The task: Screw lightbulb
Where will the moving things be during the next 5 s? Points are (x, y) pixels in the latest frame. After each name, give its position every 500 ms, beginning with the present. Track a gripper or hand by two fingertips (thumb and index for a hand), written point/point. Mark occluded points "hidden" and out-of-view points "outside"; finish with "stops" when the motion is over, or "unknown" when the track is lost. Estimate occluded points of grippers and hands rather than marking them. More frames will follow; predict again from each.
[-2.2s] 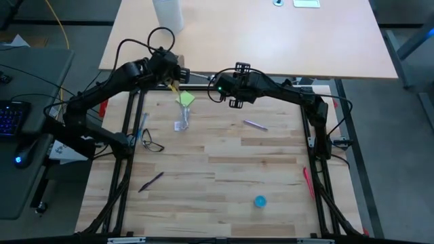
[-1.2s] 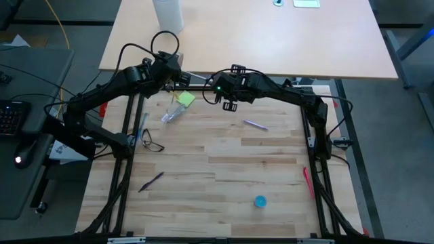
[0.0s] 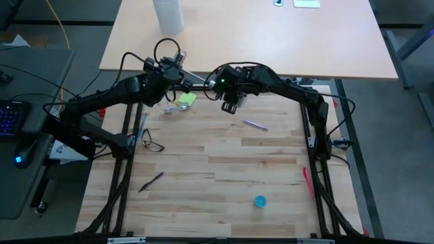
lamp with round wooden base and metal stem: (191, 73) (190, 76) (187, 75) (189, 76) (191, 77) (192, 75) (192, 74) (191, 75) (192, 77) (193, 79) (198, 83)
white light bulb: (235, 94) (235, 98) (235, 96) (234, 99) (234, 104) (233, 108) (233, 109) (233, 106) (235, 105) (236, 105) (241, 106)
robot's left gripper: (178, 66)/(184, 69) (179, 67)/(185, 71) (171, 66)/(177, 69) (174, 66)/(180, 69) (179, 66)/(184, 69) (180, 63)/(185, 67) (180, 62)/(185, 67) (174, 63)/(180, 67) (173, 64)/(179, 68) (174, 67)/(179, 71) (180, 74)/(185, 79)
robot's right gripper: (225, 99)/(227, 92) (223, 104)/(225, 98) (220, 97)/(222, 91) (220, 102)/(222, 96) (222, 108)/(223, 103) (221, 109)/(222, 105) (220, 108)/(220, 105) (223, 105)/(223, 101) (223, 106)/(224, 101) (224, 106)/(225, 101) (229, 107)/(230, 102)

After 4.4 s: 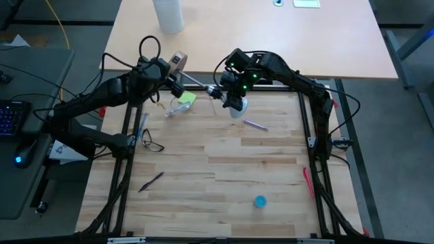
lamp with round wooden base and metal stem: (192, 78) (197, 81) (205, 87) (216, 95) (229, 108) (241, 122) (243, 132) stops
white light bulb: (235, 105) (239, 106) (250, 103) (257, 103) (267, 115) (272, 133) (261, 167) (280, 189) (293, 170) (288, 152) (268, 147)
bundled lamp cord with white tag: (178, 110) (177, 113) (176, 115) (180, 118) (185, 121) (190, 124) (194, 124) (197, 121) stops
lilac pen: (256, 125) (256, 125) (256, 125) (256, 125) (256, 125) (256, 124) (255, 117) hidden hidden (255, 115) (255, 115)
robot's left gripper: (173, 66)/(179, 70) (179, 73)/(185, 78) (186, 85)/(193, 90) (197, 99)/(203, 102) (202, 109)/(209, 112) (211, 113)/(217, 117) (209, 114)/(211, 115) (200, 121)/(200, 121) (203, 131)/(204, 131) (202, 130)/(206, 135) (201, 127)/(207, 131)
robot's right gripper: (224, 106)/(225, 101) (228, 108)/(229, 103) (239, 107)/(240, 101) (248, 107)/(249, 102) (250, 111)/(251, 105) (240, 112)/(241, 101) (241, 113)/(242, 103) (243, 137)/(246, 127) (269, 177)/(277, 168) (292, 163)/(292, 153) (276, 155)/(286, 154)

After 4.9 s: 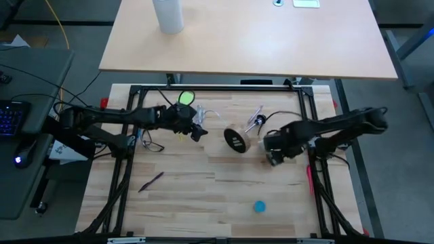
white light bulb: (271, 144) (257, 157) (251, 170) (250, 167) (250, 165) (252, 165) (259, 157) (272, 142) (276, 137) (276, 135) (275, 133)
robot's left gripper: (201, 128)/(207, 132) (200, 127)/(205, 132) (197, 129)/(202, 133) (197, 130)/(203, 134) (198, 130)/(203, 134) (201, 129)/(206, 133) (223, 103)/(229, 107) (240, 118)/(246, 122) (244, 131)/(251, 136) (244, 134)/(247, 137) (247, 126)/(248, 127)
robot's right gripper: (278, 160)/(289, 156) (262, 162)/(271, 158) (261, 181)/(264, 171) (259, 179)/(259, 168) (247, 177)/(251, 168) (246, 175)/(250, 168) (263, 166)/(266, 160) (273, 150)/(276, 145) (274, 147)/(276, 142) (273, 145)/(276, 139) (273, 142)/(276, 137)

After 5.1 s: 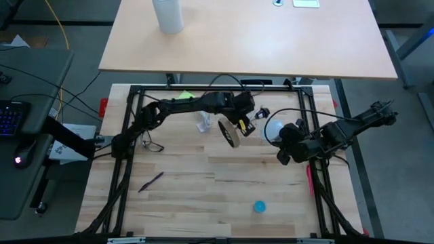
lamp with round wooden base and metal stem: (241, 127) (242, 117) (243, 106) (233, 102) (218, 118) (221, 136) (223, 151) stops
white light bulb: (275, 132) (280, 128) (284, 123) (285, 121) (285, 116) (286, 109) (285, 107) (279, 106) (266, 108) (243, 120) (227, 127)
bundled lamp cord with white tag: (204, 122) (208, 120) (212, 119) hidden (204, 128) (208, 128) stops
robot's left gripper: (247, 123)/(247, 123) (246, 104)/(246, 105) (247, 99)/(248, 100) (237, 96)/(238, 96) (220, 108)/(220, 108) (226, 128)/(227, 129) (231, 143)/(232, 146) (225, 147)/(228, 157) (206, 132)/(210, 141) (190, 108)/(195, 114) (193, 103)/(199, 109)
robot's right gripper: (273, 141)/(276, 136) (273, 137)/(277, 132) (278, 134)/(282, 129) (279, 131)/(283, 126) (279, 127)/(283, 123) (278, 117)/(283, 113) (278, 116)/(283, 112) (274, 120)/(278, 115) (255, 116)/(258, 112) (229, 131)/(231, 126) (217, 138)/(219, 132)

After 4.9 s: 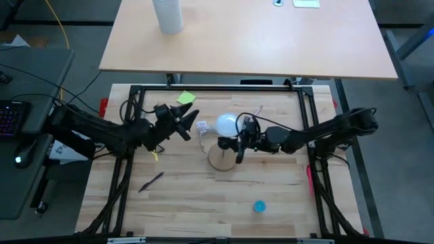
robot's left gripper: (193, 104)/(199, 110) (193, 98)/(199, 106) (194, 98)/(200, 106) (217, 105)/(222, 115) (222, 118)/(223, 119) (229, 128)/(229, 128) stops
robot's right gripper: (219, 137)/(220, 131) (217, 136)/(219, 130) (218, 136)/(221, 131) (219, 137)/(221, 131) (219, 138)/(221, 132) (219, 138)/(221, 132) (219, 140)/(222, 130) (220, 143)/(224, 130) (233, 141)/(237, 128) (242, 137)/(248, 124) (243, 134)/(247, 125)

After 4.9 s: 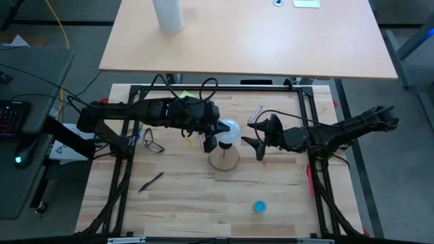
lamp with round wooden base and metal stem: (224, 154) (224, 154) (224, 154) (224, 154) (224, 154) (224, 154) (224, 154) (224, 156) (221, 167) stops
white light bulb: (228, 132) (228, 132) (227, 132) (227, 132) (227, 132) (227, 132) (227, 132) (226, 137) (222, 148) stops
human hand: outside outside outside outside outside outside outside (375, 22)/(368, 22) (401, 87)/(393, 87) outside outside
robot's left gripper: (228, 129)/(228, 129) (228, 130)/(228, 130) (228, 129)/(228, 129) (228, 129)/(228, 129) (227, 127)/(227, 127) (228, 127)/(228, 127) (228, 128)/(228, 128) (229, 127)/(229, 127) (228, 126)/(228, 126) (207, 110)/(207, 110) (198, 174)/(198, 174)
robot's right gripper: (242, 136)/(247, 125) (246, 119)/(246, 119) (239, 115)/(239, 115) (237, 122)/(237, 122) (241, 135)/(241, 135) (249, 121)/(249, 121) (232, 112)/(232, 112) (231, 125)/(231, 125) (236, 134)/(236, 134) (244, 130)/(244, 130) (227, 125)/(227, 125)

